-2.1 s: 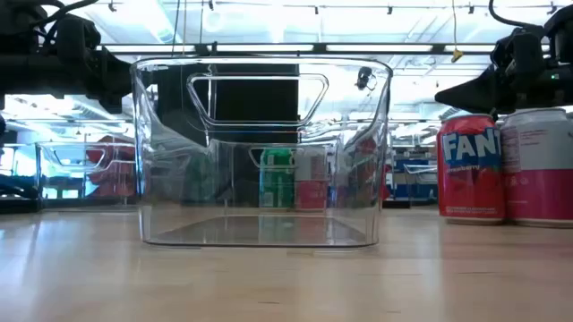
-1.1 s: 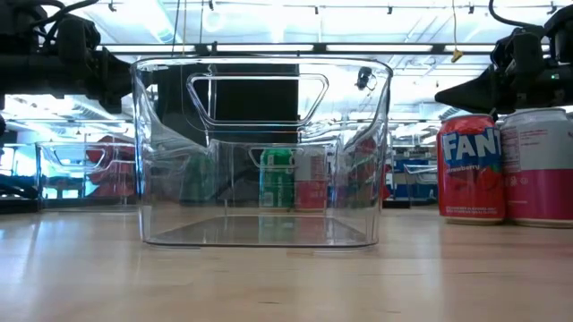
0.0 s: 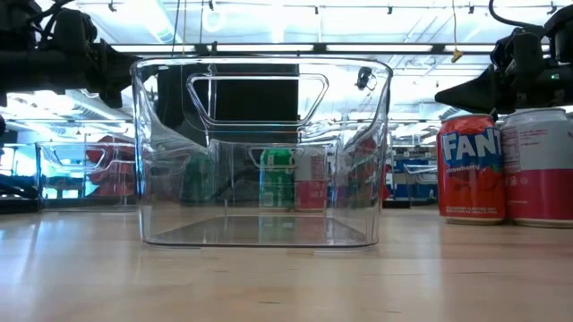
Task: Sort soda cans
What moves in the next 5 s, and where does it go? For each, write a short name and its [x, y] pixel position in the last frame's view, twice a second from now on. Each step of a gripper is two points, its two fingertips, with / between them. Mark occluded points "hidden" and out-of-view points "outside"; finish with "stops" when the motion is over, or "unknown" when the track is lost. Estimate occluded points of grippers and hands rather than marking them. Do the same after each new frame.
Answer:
robot's left gripper: [158, 65]/[158, 65] [161, 72]/[161, 71] [196, 60]/[196, 59] [250, 67]/[250, 67] [259, 92]/[260, 92] [274, 105]/[275, 104] [272, 109]/[281, 105] [257, 140]/[264, 138] [267, 139]/[273, 132] [270, 139]/[274, 131] [266, 138]/[272, 135]

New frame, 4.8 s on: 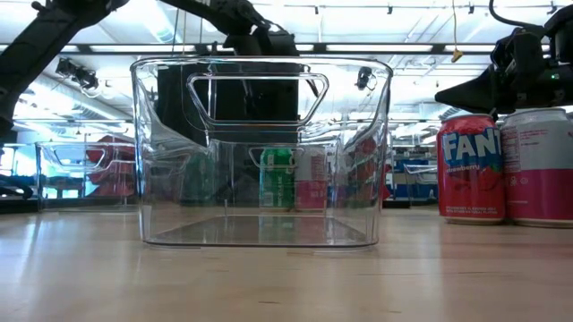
green soda can: [278, 180] [278, 180] [273, 179] [261, 177] [249, 174] [240, 154] [227, 125] [189, 114] [167, 128] [164, 150] [161, 161]
clear plastic bin: [113, 176] [113, 176] [113, 176] [113, 176] [113, 176] [113, 176] [113, 176] [113, 176] [113, 176] [124, 176] [131, 176]
robot's left gripper: [272, 137]/[276, 135] [272, 139]/[277, 135] [276, 158]/[281, 155] [273, 159]/[277, 156] [250, 152]/[250, 149] [243, 138]/[246, 135] [214, 89]/[218, 85] [179, 73]/[192, 70] [141, 121]/[153, 122] [170, 142]/[183, 138] [149, 140]/[161, 141]

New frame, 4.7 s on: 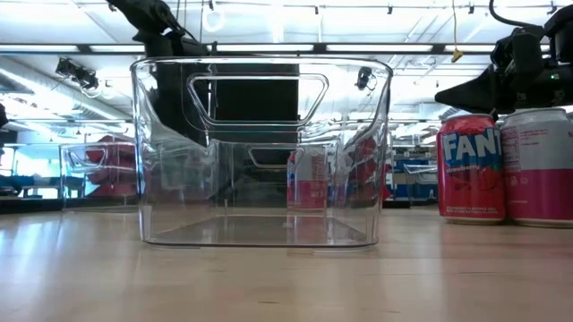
green soda can: [165, 156] [159, 165] [154, 174] [150, 178] stops
robot's left gripper: [163, 136]/[175, 134] [147, 147]/[158, 148] [144, 151]/[157, 154] [144, 141]/[156, 146] [166, 121]/[171, 123] [219, 91]/[219, 90] [210, 58]/[210, 58] [196, 61]/[196, 61] [194, 58]/[194, 58] [194, 58]/[194, 58] [194, 66]/[194, 65]
robot's right gripper: [436, 98]/[436, 98] [436, 98]/[436, 98] [436, 98]/[436, 98] [436, 98]/[436, 98] [436, 98]/[436, 98] [436, 98]/[436, 98] [436, 98]/[436, 98] [436, 76]/[436, 76] [429, 66]/[428, 68] [387, 53]/[387, 63] [314, 72]/[326, 88]

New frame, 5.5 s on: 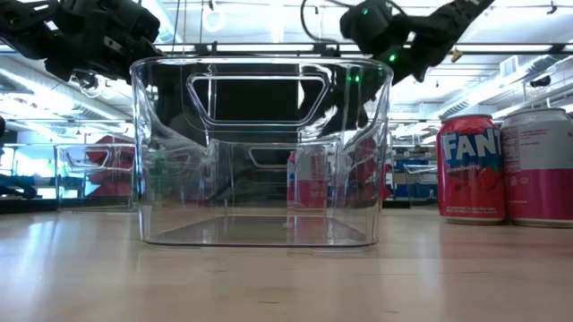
pink and white soda can: [311, 179] [311, 179] [309, 168] [307, 101] [302, 104] [300, 155] [302, 168] stops
clear plastic bin: [261, 151] [261, 151] [261, 151] [261, 151] [261, 151] [273, 155] [278, 157] stops
robot's left gripper: [194, 72]/[194, 72] [194, 71]/[194, 71] [193, 73]/[193, 73] [194, 73]/[193, 73] [193, 76]/[193, 76] [192, 80]/[192, 79] [192, 80]/[192, 80] [192, 81]/[192, 81] [192, 81]/[192, 81] [188, 93]/[188, 93] [188, 94]/[188, 94]
robot's right gripper: [291, 126]/[315, 134] [296, 151]/[320, 155] [295, 148]/[311, 152] [297, 56]/[313, 68] [283, 60]/[303, 74] [278, 129]/[302, 132] [276, 132]/[306, 136] [280, 95]/[309, 104] [291, 118]/[318, 121] [285, 144]/[312, 147] [285, 159]/[307, 162]

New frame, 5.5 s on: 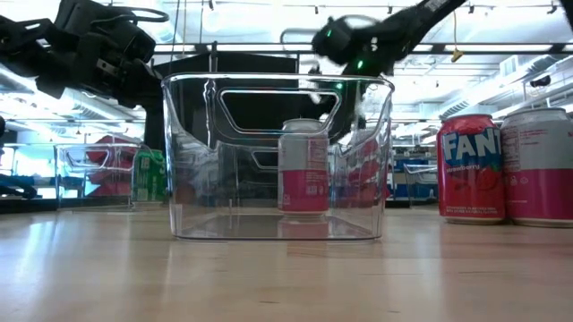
red Fanta can: hidden hidden [441, 135] [429, 152] [418, 161] [422, 176] [428, 181] stops
clear plastic bin: [452, 182] [452, 182] [452, 182] [444, 181] [434, 181] stops
robot's left gripper: [188, 95]/[188, 95] [188, 95]/[188, 95] [188, 95]/[188, 95] [188, 95]/[188, 95] [187, 98]/[187, 98] [186, 99]/[186, 99] [186, 99]/[186, 99] [187, 100]/[187, 100] [177, 95]/[176, 94] [172, 94]/[172, 94] [172, 104]/[172, 104]
robot's right gripper: [299, 137]/[317, 140] [375, 67]/[396, 69] [424, 107]/[450, 105] [402, 133]/[425, 136] [401, 137]/[424, 136] [410, 165]/[431, 161] [409, 159]/[437, 155] [406, 134]/[435, 129] [368, 89]/[373, 91] [303, 19]/[303, 20] [236, 67]/[236, 68]

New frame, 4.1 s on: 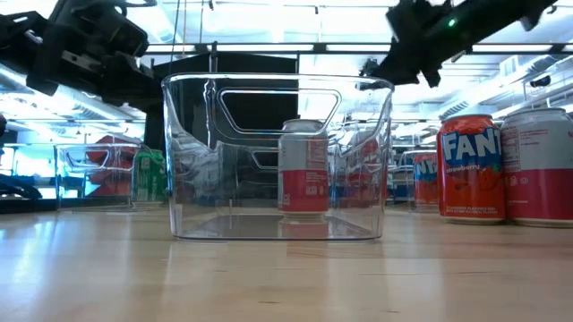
pink and white soda can: [304, 168] [304, 168] [304, 168] [304, 168] [304, 169] [304, 171] [308, 174] [312, 177] stops
clear plastic bin: [278, 157] [276, 157] [274, 157] [273, 158] [274, 161] [276, 165] [284, 174] [295, 177] stops
robot's left gripper: [172, 92]/[172, 92] [171, 98]/[171, 98] [172, 104]/[172, 104] [172, 105]/[172, 105] [173, 104]/[172, 104] [173, 105]/[172, 105] [171, 110]/[171, 110] [165, 134]/[165, 134] [133, 132]/[133, 132] [115, 154]/[115, 154] [136, 162]/[136, 162]
robot's right gripper: [363, 85]/[364, 85] [281, 9]/[281, 10] [234, 81]/[234, 82] [257, 121]/[257, 121] [242, 43]/[242, 43] [264, 116]/[264, 116] [278, 142]/[278, 142] [292, 152]/[292, 152] stops

